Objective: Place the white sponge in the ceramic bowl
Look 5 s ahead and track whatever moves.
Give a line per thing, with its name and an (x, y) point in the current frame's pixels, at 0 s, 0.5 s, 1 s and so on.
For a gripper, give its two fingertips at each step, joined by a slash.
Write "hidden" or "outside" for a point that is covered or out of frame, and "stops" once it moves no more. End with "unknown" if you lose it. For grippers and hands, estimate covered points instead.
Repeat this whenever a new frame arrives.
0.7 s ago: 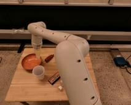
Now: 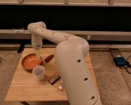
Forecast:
white sponge: hidden hidden hidden hidden hidden (66, 61) (66, 61) (66, 61) (65, 61) (65, 60) (60, 56)
robot's right gripper: (38, 59)/(34, 51) (38, 59)/(34, 51) (38, 59)/(34, 51) (38, 59)/(34, 51) (45, 62)/(41, 53) (60, 65)/(56, 56) (67, 65)/(65, 57) (67, 66)/(65, 58) (66, 65)/(64, 59) (63, 61)/(63, 61) (60, 56)/(60, 56)

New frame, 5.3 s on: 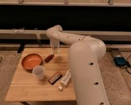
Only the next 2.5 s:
white sponge: (55, 52) (42, 50) (34, 52) (31, 56) (31, 61) (33, 65)
robot's right gripper: (54, 53)/(54, 53) (42, 52)/(41, 51) (34, 55)/(33, 52) (35, 62)/(29, 54) (34, 63)/(27, 54) (34, 63)/(27, 53)

